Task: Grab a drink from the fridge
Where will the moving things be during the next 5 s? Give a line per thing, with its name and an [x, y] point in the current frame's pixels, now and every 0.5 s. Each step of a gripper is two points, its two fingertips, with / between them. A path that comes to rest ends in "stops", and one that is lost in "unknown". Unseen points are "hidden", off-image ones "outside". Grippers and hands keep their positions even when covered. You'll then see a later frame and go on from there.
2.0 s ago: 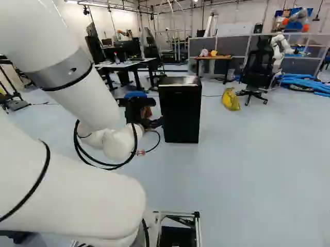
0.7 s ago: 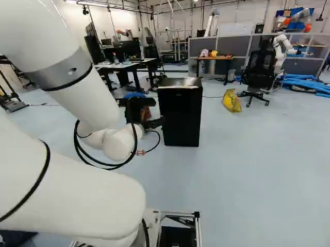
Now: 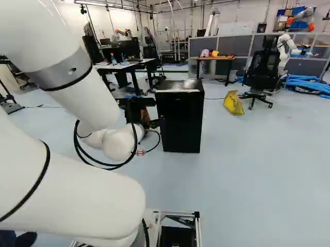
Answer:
black mini fridge door: [180, 122] [183, 126] [185, 130] [187, 134] [188, 138] [189, 141] [189, 144] stops

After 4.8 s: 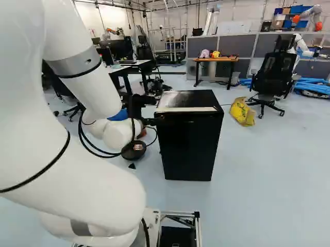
black gripper with orange fingertips: [163, 116]/[142, 111] [166, 119]/[145, 112] [167, 120]/[146, 114] [166, 121]/[147, 115] [166, 120]/[147, 116] [166, 120]/[148, 116] [167, 119]/[148, 115] [168, 119]/[150, 115] [169, 119]/[152, 114] [170, 120]/[154, 114] [171, 120]/[155, 114]

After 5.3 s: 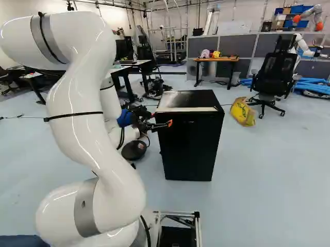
black gripper with orange fingertips: [172, 120]/[156, 115] [173, 122]/[156, 116] [171, 125]/[155, 118] [170, 127]/[155, 120] [166, 126]/[150, 120] [163, 124]/[149, 118] [164, 123]/[150, 116] [166, 122]/[152, 115] [168, 122]/[154, 115] [170, 122]/[156, 114] [172, 124]/[158, 116]

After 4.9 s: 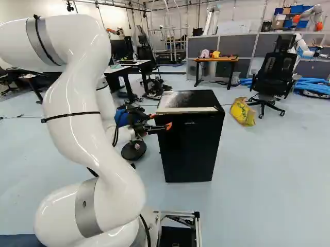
black mini fridge door: [190, 148] [190, 149] [190, 151] [191, 153] [192, 156] [195, 159] [199, 162] [204, 164] [209, 167] [215, 169] [225, 171]
black gripper with orange fingertips: [172, 123]/[157, 115] [173, 127]/[159, 118] [175, 131]/[161, 120] [177, 136]/[165, 125] [181, 144]/[168, 130] [185, 155]/[175, 137] [190, 166]/[186, 143] [193, 174]/[198, 147] [197, 178]/[207, 151] [204, 180]/[218, 154] [214, 179]/[234, 155]

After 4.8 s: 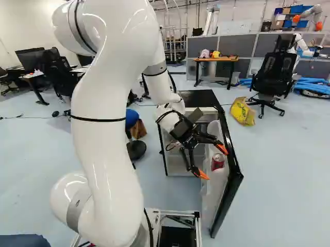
black mini fridge door: [221, 170] [230, 171] [237, 171] [243, 171] stops
black gripper with orange fingertips: [209, 179]/[227, 154] [221, 178]/[243, 155] [234, 176]/[255, 153] [247, 174]/[267, 150] [255, 174]/[266, 146] [261, 170]/[262, 141] [260, 164]/[250, 136] [251, 157]/[235, 130] [235, 148]/[216, 126] [219, 140]/[199, 125] [207, 135]/[185, 126]

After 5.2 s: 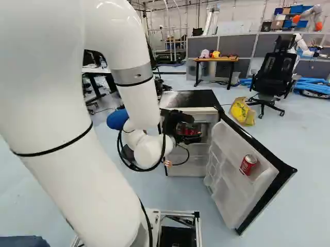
black gripper with orange fingertips: [202, 133]/[180, 127] [199, 132]/[177, 127] [196, 132]/[175, 128] [195, 131]/[174, 129] [196, 131]/[176, 130] [196, 133]/[177, 131] [196, 134]/[178, 133] [196, 134]/[179, 133] [197, 134]/[181, 133] stops

